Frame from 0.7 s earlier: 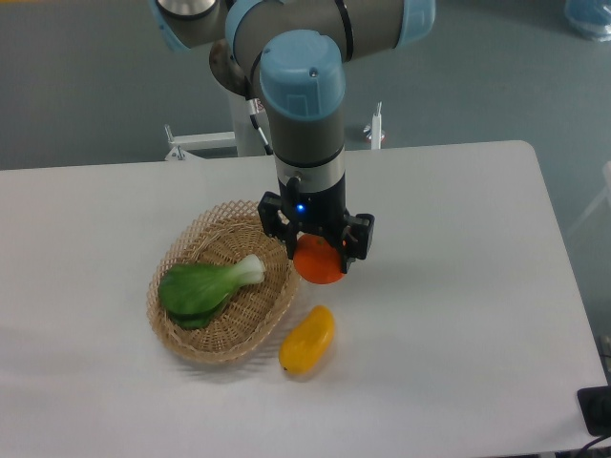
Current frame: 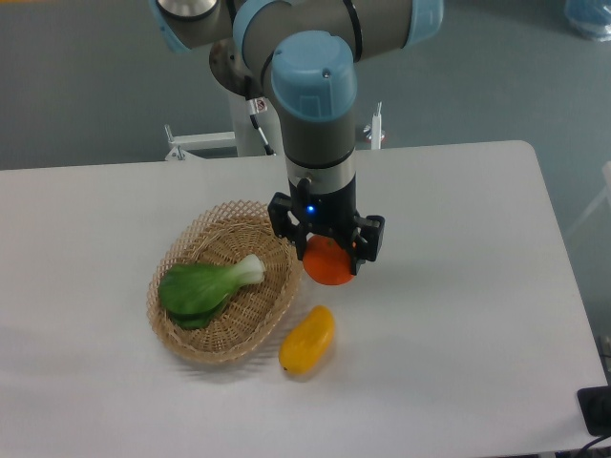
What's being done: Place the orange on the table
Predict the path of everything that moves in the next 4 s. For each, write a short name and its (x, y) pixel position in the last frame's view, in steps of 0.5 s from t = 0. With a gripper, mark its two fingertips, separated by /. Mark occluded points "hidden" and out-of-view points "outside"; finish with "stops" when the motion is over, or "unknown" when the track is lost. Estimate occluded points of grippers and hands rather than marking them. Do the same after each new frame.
orange: (328, 260) (357, 278) (385, 296) (395, 300) stops
gripper: (350, 269)/(302, 256) (375, 300)/(327, 285) (420, 315)/(375, 302) (416, 306)/(375, 294) (415, 305)/(375, 293) (413, 304)/(373, 292) (415, 303)/(373, 291) (439, 314)/(386, 301) (450, 315)/(392, 293)

